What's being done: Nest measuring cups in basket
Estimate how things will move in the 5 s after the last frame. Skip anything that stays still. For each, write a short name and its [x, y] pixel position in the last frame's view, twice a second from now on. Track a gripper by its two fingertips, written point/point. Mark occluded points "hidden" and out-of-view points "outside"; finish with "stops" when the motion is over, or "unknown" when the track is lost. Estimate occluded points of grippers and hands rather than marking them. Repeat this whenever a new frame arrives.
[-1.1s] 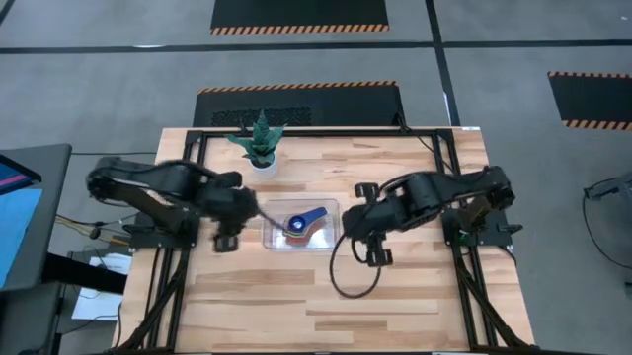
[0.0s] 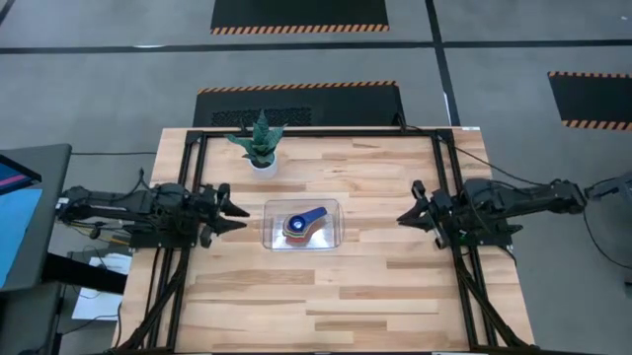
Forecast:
robot's left gripper: [250, 218]/[247, 226] [241, 203]/[239, 211] [246, 204]/[244, 211] [245, 198]/[244, 205] [246, 205]/[244, 213] stops
robot's right gripper: [399, 224]/[397, 220] [405, 212]/[403, 208] [399, 201]/[399, 196] [398, 195]/[398, 191] [395, 198]/[395, 195] stops

